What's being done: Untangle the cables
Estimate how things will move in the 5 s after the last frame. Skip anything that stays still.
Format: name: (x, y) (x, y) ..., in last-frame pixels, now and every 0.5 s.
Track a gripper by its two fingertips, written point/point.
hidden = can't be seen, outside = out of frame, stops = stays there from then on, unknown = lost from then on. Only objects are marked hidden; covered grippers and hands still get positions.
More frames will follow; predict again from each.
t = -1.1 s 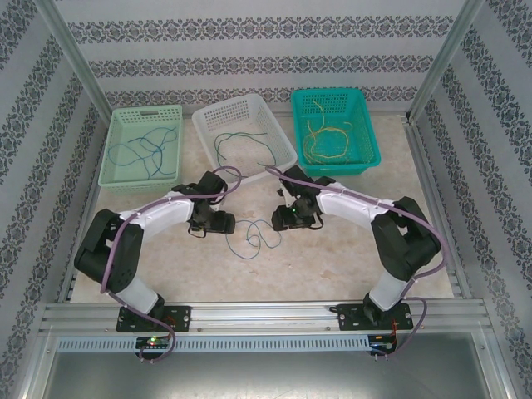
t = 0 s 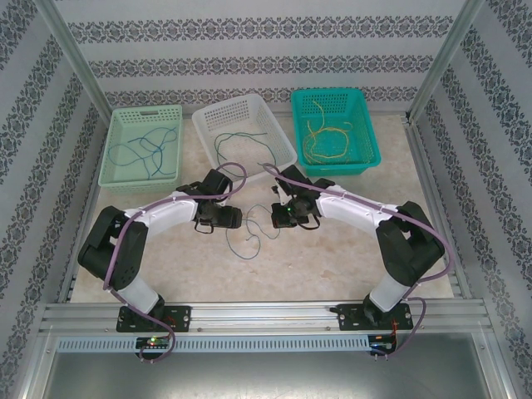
thin blue cable: (253, 232) (248, 218) (243, 204) (238, 190) (222, 190) (190, 171) (154, 140) (148, 140) (150, 153) (152, 161) (151, 161)
robot's left gripper: (218, 221)/(237, 222) (221, 192)/(239, 195) (237, 184)/(254, 190) (252, 172)/(267, 183) (252, 171)/(252, 171) (167, 114)/(168, 114) (137, 85)/(138, 85) (130, 82)/(130, 82) (148, 124)/(148, 124) (144, 151)/(169, 144) (123, 155)/(150, 145)
robot's right gripper: (276, 224)/(276, 224) (264, 168)/(264, 168) (258, 160)/(258, 160) (255, 155)/(255, 155) (253, 152)/(272, 156) (270, 161)/(296, 165) (279, 162)/(304, 167) (278, 164)/(303, 168) (279, 170)/(304, 174) (301, 174)/(328, 178) (325, 170)/(353, 175)

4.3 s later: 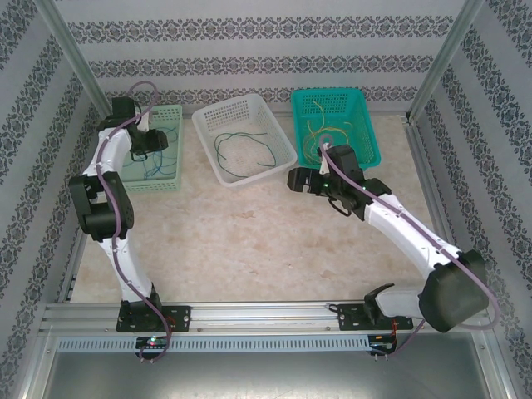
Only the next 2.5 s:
robot's left gripper: (151, 148)/(163, 145) (131, 139)/(157, 130) (121, 167)/(150, 158) (135, 182)/(164, 177) (144, 184)/(173, 182) (160, 191)/(188, 192)
robot's right gripper: (293, 178)/(319, 181) (320, 172)/(347, 177) (335, 183)/(364, 182) (344, 187)/(372, 187) (344, 181)/(372, 182) (344, 181)/(373, 181)

